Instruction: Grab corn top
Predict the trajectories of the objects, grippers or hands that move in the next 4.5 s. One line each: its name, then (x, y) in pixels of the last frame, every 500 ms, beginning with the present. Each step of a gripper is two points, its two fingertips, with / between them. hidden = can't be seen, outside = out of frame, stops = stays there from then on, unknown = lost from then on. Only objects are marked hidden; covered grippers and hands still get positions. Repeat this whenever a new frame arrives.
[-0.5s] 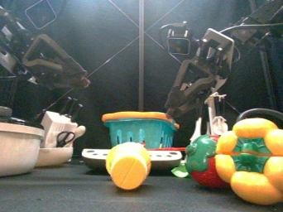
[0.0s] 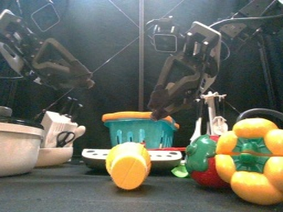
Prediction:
yellow toy corn top: (123, 161) (123, 161) (123, 161) (119, 161) (114, 160) (102, 159) (95, 161) stops
left gripper: (93, 82)/(92, 86) (83, 77)/(81, 81) (73, 73)/(71, 77) stops
right gripper: (152, 116)/(155, 119) (134, 136)/(138, 138) (117, 155)/(121, 157) (115, 159)/(119, 161) (109, 159)/(114, 161) (110, 143)/(118, 149) (94, 121)/(111, 136) (86, 132)/(105, 144) (78, 154)/(99, 157) (75, 163)/(95, 162)

